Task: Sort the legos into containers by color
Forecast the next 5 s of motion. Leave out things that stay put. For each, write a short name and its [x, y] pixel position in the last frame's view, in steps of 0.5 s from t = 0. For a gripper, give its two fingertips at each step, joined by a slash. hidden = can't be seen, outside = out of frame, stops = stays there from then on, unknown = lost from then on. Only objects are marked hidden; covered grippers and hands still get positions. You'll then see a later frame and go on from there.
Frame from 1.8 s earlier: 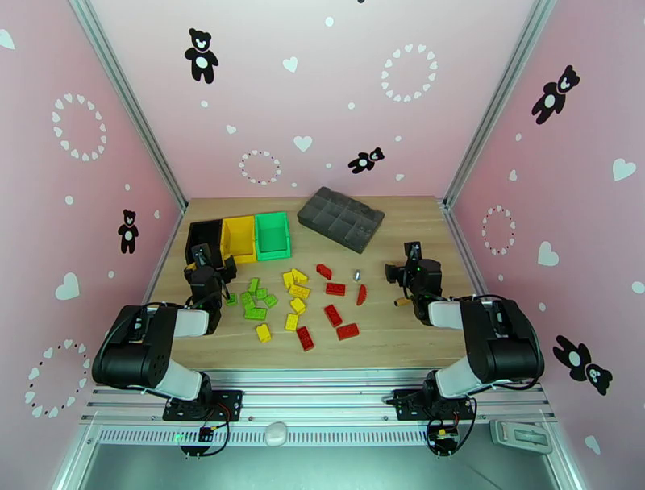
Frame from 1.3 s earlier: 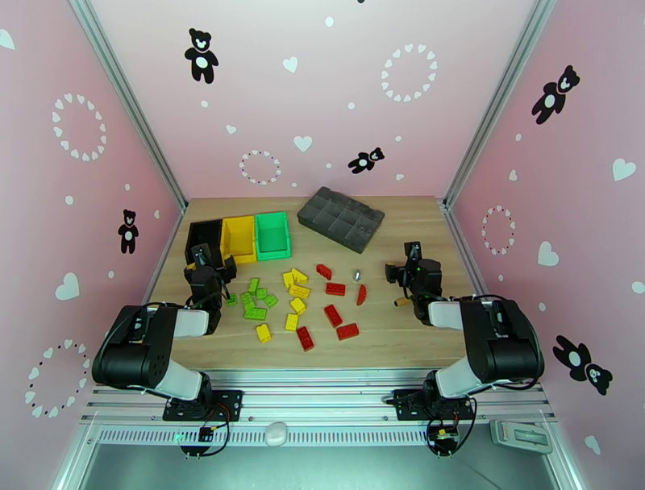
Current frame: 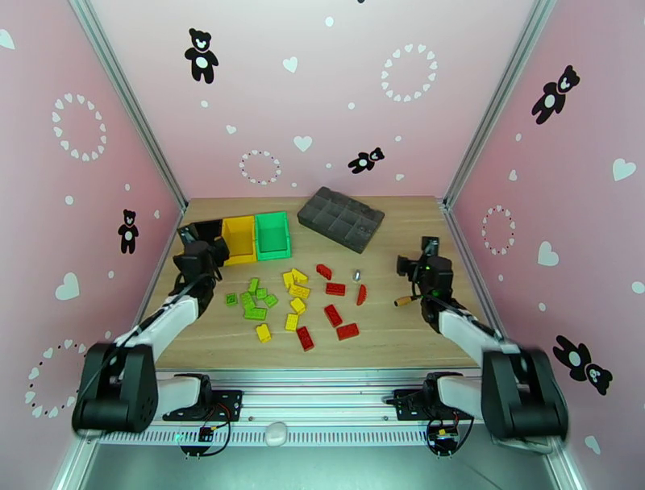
long green brick: [253, 285] [253, 285] [253, 285] [253, 285] [253, 285] [254, 285] [244, 263] [240, 253] [240, 249] stops
left gripper: [186, 264]/[224, 252] [184, 281]/[217, 263] [207, 285]/[237, 273] [232, 287]/[260, 282] [240, 287]/[265, 284] [245, 286]/[261, 283] [237, 264]/[250, 260] [232, 250]/[247, 245] [228, 240]/[248, 233] [216, 259]/[239, 250] [213, 299]/[238, 288]
right gripper: [399, 269]/[435, 274] [407, 270]/[439, 282] [374, 279]/[405, 285] [338, 289]/[368, 288] [325, 293]/[354, 290] [322, 287]/[351, 284] [309, 270]/[338, 268] [301, 266]/[331, 264] [296, 265]/[326, 263] [296, 268]/[325, 266] [284, 285]/[313, 281]

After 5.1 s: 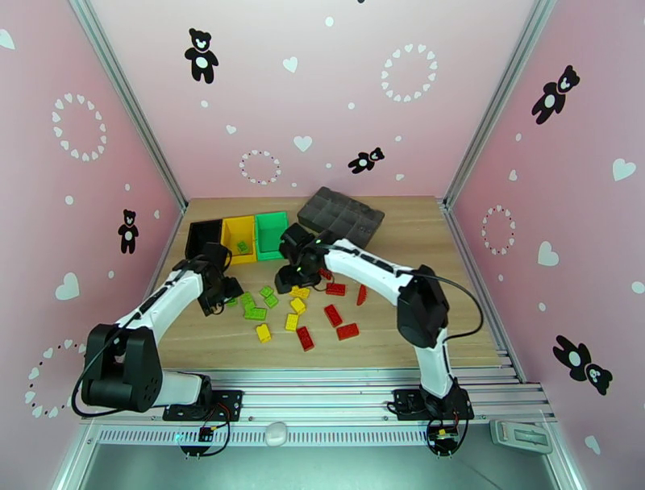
small green brick: [231, 299] hidden [231, 299] [232, 299] [235, 287] [239, 266] [244, 245] hidden [243, 235] stops
left gripper: [213, 308]/[238, 296] [217, 310]/[243, 299] [219, 308]/[243, 297] [224, 303]/[240, 296] [227, 289]/[241, 283] [227, 268]/[244, 262] [228, 248]/[248, 240] [227, 269]/[250, 258] [234, 300]/[258, 289] [239, 310]/[263, 300] [248, 306]/[260, 300]
right gripper: [281, 289]/[309, 284] [277, 298]/[305, 291] [276, 302]/[305, 294] [279, 299]/[307, 291] [280, 290]/[309, 284] [280, 279]/[310, 274] [280, 267]/[310, 264] [282, 266]/[312, 263] [282, 287]/[312, 283] [285, 297]/[314, 293] [286, 297]/[315, 293]

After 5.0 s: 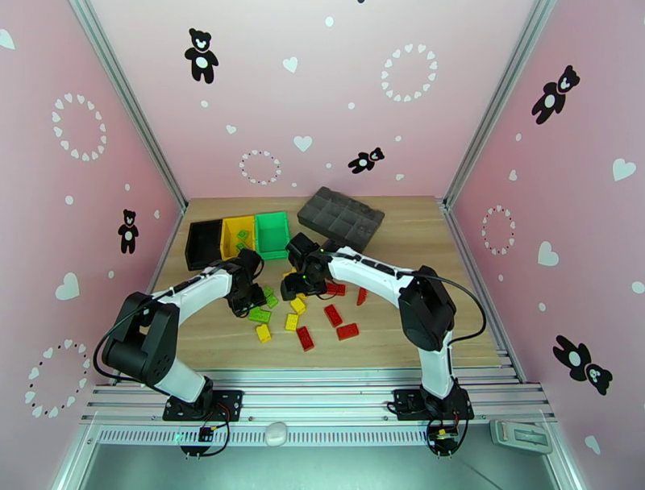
long green brick: [254, 302] [253, 290] [242, 261] [241, 251] [241, 242] hidden [241, 242] hidden hidden [241, 242] hidden
left gripper: [248, 306]/[260, 300] [247, 292]/[260, 287] [236, 264]/[249, 258] [230, 263]/[248, 256] [225, 262]/[246, 254] [237, 291]/[262, 280] [250, 300]/[276, 291] [259, 294]/[282, 285] [264, 289]/[284, 282] [265, 289]/[278, 285] [259, 280]/[272, 276]
right gripper: [286, 297]/[315, 293] [278, 284]/[307, 280] [267, 261]/[296, 263] [273, 263]/[303, 264] [280, 264]/[309, 265] [286, 285]/[315, 283] [298, 295]/[327, 292] [301, 296]/[330, 293] [301, 294]/[331, 291] [299, 291]/[329, 289] [290, 281]/[319, 279]

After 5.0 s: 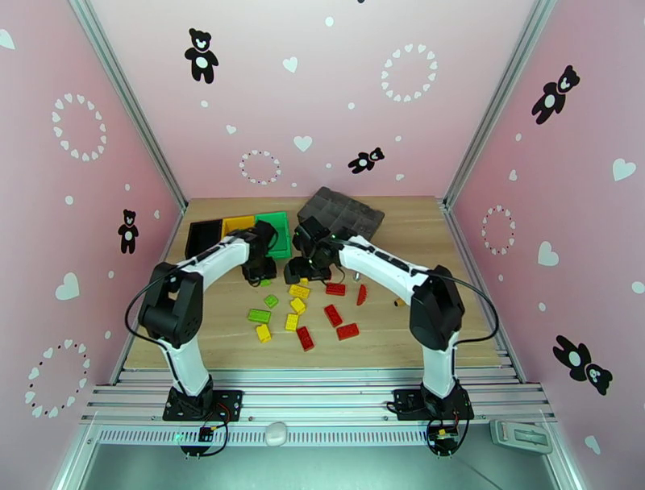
small green brick: [265, 280] [238, 249] [232, 247] hidden [232, 247] [232, 247] [232, 247] hidden hidden [232, 247] [232, 247]
small green brick: [271, 300] [271, 300] [271, 300] [271, 300] [271, 300] [271, 300] [274, 300] [274, 293] [260, 273] [241, 241] [246, 243]
left gripper: [259, 280]/[272, 276] [232, 249]/[244, 243] [230, 235]/[251, 224] [239, 273]/[262, 261] [255, 299]/[279, 289] [262, 306]/[286, 296] [267, 302]/[284, 296] [268, 294]/[280, 288] [254, 274]/[266, 269] [235, 243]/[247, 237] [230, 247]/[249, 239]
right gripper: [290, 281]/[319, 279] [267, 261]/[296, 262] [273, 257]/[302, 258] [289, 278]/[318, 277] [306, 293]/[336, 291] [316, 299]/[345, 296] [317, 299]/[347, 296] [307, 292]/[336, 291] [282, 273]/[311, 276] [269, 253]/[297, 259] [278, 258]/[307, 262]

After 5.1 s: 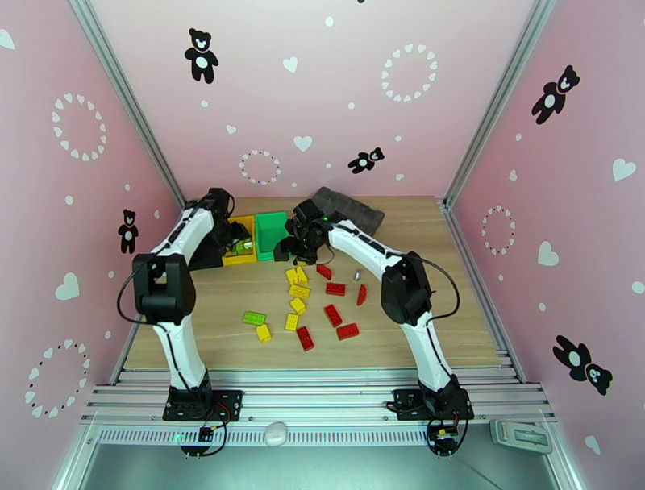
long green brick: [254, 318] [254, 318] [254, 318] [254, 318] [258, 314] [260, 309] [256, 289] [239, 255] [242, 237] [239, 233] [238, 232]
left gripper: [229, 248]/[250, 239] [229, 303]/[251, 287] [240, 335]/[264, 311] [247, 328]/[269, 303] [249, 321]/[270, 306] [254, 311]/[266, 304] [250, 291]/[262, 284] [233, 257]/[245, 250] [227, 234]/[247, 224] [229, 262]/[252, 249] [237, 295]/[263, 283]
right gripper: [280, 259]/[309, 263] [288, 277]/[317, 277] [295, 287]/[324, 285] [296, 288]/[326, 286] [298, 285]/[327, 283] [297, 282]/[326, 281] [288, 274]/[317, 274] [270, 261]/[299, 264] [274, 254]/[303, 258] [296, 273]/[325, 274] [306, 289]/[335, 288]

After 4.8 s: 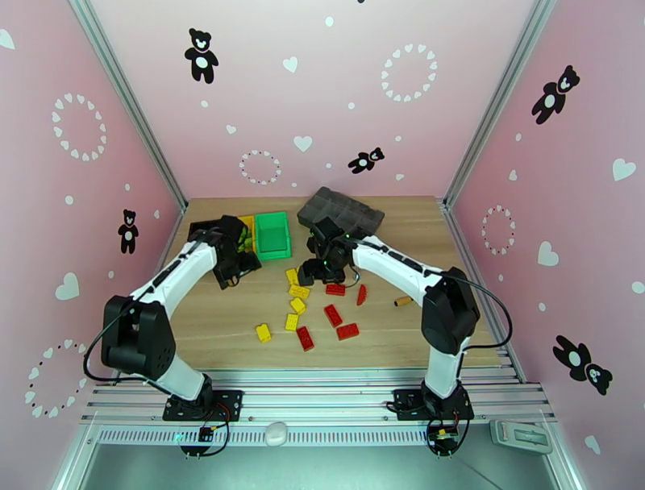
small yellow brick: [263, 333] [263, 333] [263, 333] [264, 333] [266, 313] [269, 262] [274, 237] stops
left gripper: [231, 282]/[256, 269] [246, 315]/[273, 303] [250, 334]/[276, 324] [256, 339]/[274, 331] [260, 316]/[273, 310] [262, 265]/[275, 259] [263, 235]/[280, 228] [263, 246]/[285, 238] [266, 270]/[292, 264] [275, 296]/[303, 292] [285, 307]/[309, 304]
right gripper: [304, 283]/[334, 283] [308, 297]/[338, 295] [313, 310]/[342, 306] [314, 315]/[343, 310] [304, 303]/[334, 300] [300, 275]/[329, 276] [302, 264]/[331, 267] [308, 275]/[338, 277] [318, 289]/[347, 290] [329, 302]/[359, 303] [334, 306]/[364, 307]

